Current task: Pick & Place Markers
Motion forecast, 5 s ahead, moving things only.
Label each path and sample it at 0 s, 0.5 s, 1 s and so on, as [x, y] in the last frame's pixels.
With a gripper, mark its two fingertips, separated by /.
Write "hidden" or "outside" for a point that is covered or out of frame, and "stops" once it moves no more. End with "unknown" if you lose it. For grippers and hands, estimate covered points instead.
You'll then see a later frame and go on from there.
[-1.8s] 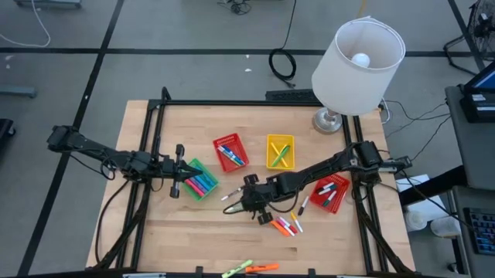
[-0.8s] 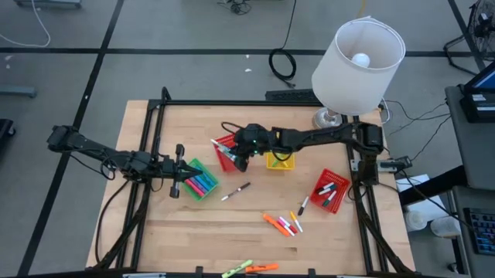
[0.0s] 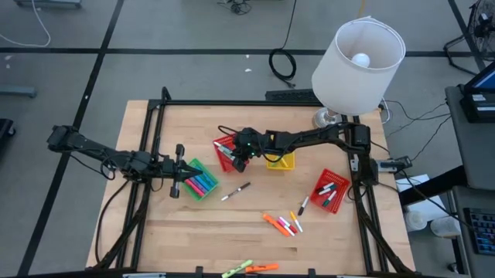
robot's right gripper: [230, 153]/[231, 152] [231, 153]/[232, 151] [237, 145]/[238, 143] [287, 157]/[288, 154] [299, 198]/[299, 196] [301, 219]/[301, 218] [304, 217]/[300, 211] [303, 212]/[298, 206] [305, 214]/[301, 208] [300, 213]/[299, 212] [291, 202]/[290, 201]

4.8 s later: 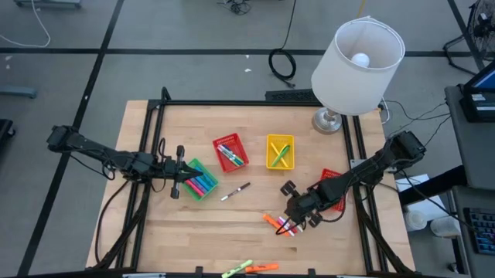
robot's left gripper: [203, 174]/[203, 174] [203, 174]/[203, 174] [203, 174]/[203, 174] [203, 174]/[203, 174] [203, 174]/[203, 174] [203, 174]/[203, 174] [203, 174]/[203, 174] [203, 174]/[203, 174] [203, 166]/[203, 166] [203, 161]/[203, 161] [221, 175]/[221, 175]
robot's right gripper: [290, 208]/[290, 207] [316, 197]/[316, 196] [335, 190]/[335, 189] [330, 191]/[329, 191] [334, 190]/[331, 185] [315, 196]/[313, 190] [332, 195]/[331, 195] [336, 201]/[336, 201] [332, 203]/[332, 203] stops

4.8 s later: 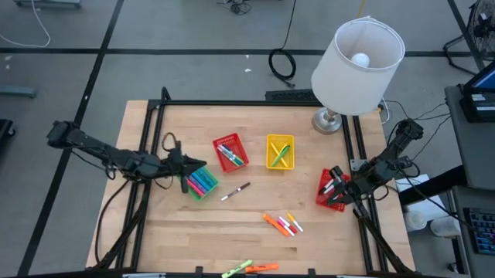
orange highlighter: [276, 225] [276, 225] [276, 225] [276, 225] [276, 225] [274, 222] [254, 209] [204, 175] [195, 182] stops
white marker with yellow cap: [295, 222] [295, 222] [295, 222] [295, 222] [296, 220] [300, 208] [302, 202] stops
white marker with red cap: [288, 225] [288, 225] [288, 225] [288, 225] [289, 223] [293, 214] [293, 210] stops
white marker with pink cap: [286, 228] [286, 228] [286, 228] [286, 228] [286, 226] [287, 219] [290, 215] stops
robot's left gripper: [207, 163]/[207, 163] [247, 198]/[247, 199] [273, 212]/[268, 224] [272, 214]/[266, 226] [272, 216]/[268, 225] [270, 220]/[268, 223] [252, 203]/[250, 206] [197, 169]/[195, 173] [188, 177]/[186, 180] [188, 175]/[186, 179] [200, 180]/[196, 190]

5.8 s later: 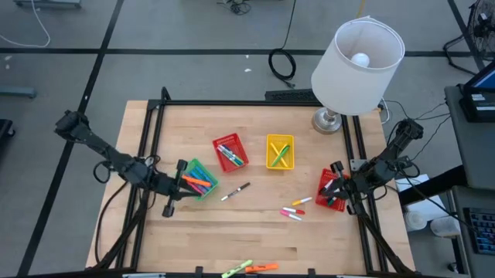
robot's left gripper: [202, 195]/[202, 195] [201, 175]/[201, 175] stops
robot's right gripper: [324, 194]/[324, 194] [319, 192]/[319, 192] [316, 192]/[316, 192] [303, 190]/[303, 190] [252, 192]/[252, 192] [235, 201]/[234, 197] [235, 198]/[233, 189] [239, 194]/[238, 186] [241, 191]/[241, 188] [241, 192]/[241, 190] [238, 195]/[238, 194]

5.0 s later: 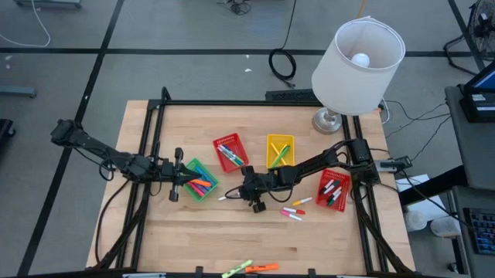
gray marker with brown cap: [234, 195] [231, 195] [226, 167] [226, 153] [227, 152] [229, 153] stops
robot's right gripper: [238, 195]/[238, 194] [236, 196]/[236, 195] [231, 170]/[231, 169] [231, 153]/[232, 152] [232, 154]/[233, 153] [233, 155]/[234, 154] [234, 156]/[235, 152] [255, 158]/[256, 154] [301, 185]/[301, 185] [301, 208]/[301, 203] [305, 205]/[304, 197]

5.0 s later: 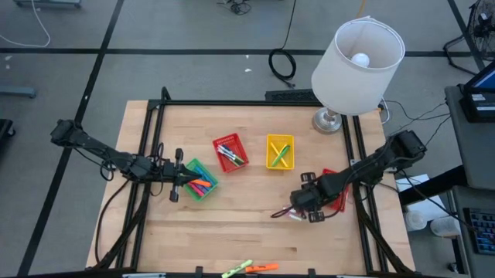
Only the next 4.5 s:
robot's right gripper: [305, 205]/[304, 197] [303, 206]/[302, 199] [299, 203]/[299, 202] [293, 202]/[293, 201] [319, 188]/[319, 187] [336, 190]/[336, 189] [339, 191]/[337, 188] [336, 188]/[334, 181] [292, 197]/[291, 192] [279, 206]/[278, 202]

